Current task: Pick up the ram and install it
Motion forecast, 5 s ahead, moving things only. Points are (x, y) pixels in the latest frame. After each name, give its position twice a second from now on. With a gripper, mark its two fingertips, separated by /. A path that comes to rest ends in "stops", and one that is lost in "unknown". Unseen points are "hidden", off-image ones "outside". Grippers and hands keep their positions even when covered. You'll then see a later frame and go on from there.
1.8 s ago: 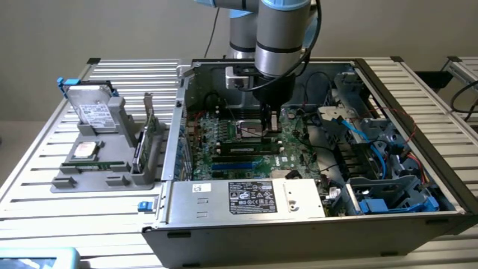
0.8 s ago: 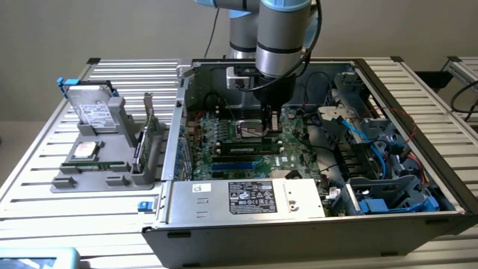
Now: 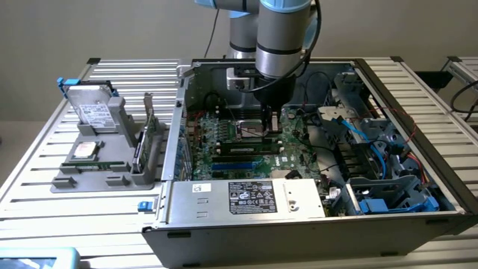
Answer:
gripper: (266, 143)/(266, 144) (266, 144)/(266, 144) (266, 144)/(266, 144) (266, 144)/(266, 144) (266, 144)/(266, 145) (266, 145)/(266, 145) (265, 144)/(265, 144) (261, 141)/(261, 141) (251, 142)/(252, 142) (244, 142)/(244, 142) (241, 143)/(241, 143)

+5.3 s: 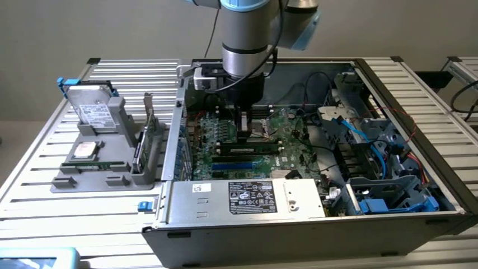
gripper: (240, 143)/(240, 143) (238, 144)/(238, 144) (238, 145)/(238, 145) (237, 145)/(237, 146) (237, 145)/(237, 145) (240, 140)/(240, 140) (247, 139)/(247, 140) stops

